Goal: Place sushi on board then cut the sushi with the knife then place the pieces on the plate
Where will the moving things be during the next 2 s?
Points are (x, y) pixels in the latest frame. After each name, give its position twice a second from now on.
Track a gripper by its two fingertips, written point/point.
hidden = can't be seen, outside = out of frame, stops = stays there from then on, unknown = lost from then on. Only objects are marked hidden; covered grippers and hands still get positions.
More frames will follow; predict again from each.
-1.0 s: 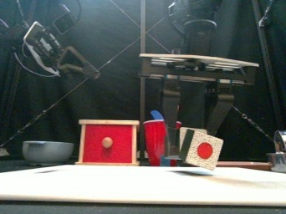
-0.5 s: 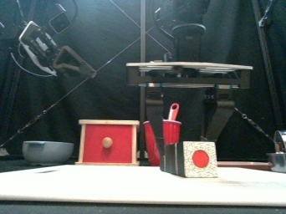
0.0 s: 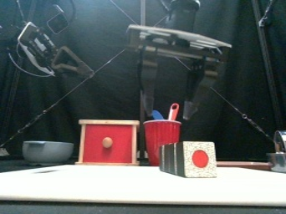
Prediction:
left gripper: (92, 76)/(93, 73) (91, 74)/(93, 70) (91, 68)/(92, 65) (89, 73)/(91, 69) (88, 76)/(90, 73)
right gripper: (149, 116)/(186, 119) (171, 72)/(187, 80) (174, 84)/(181, 92) (173, 103)/(170, 107) (176, 112)/(172, 113)

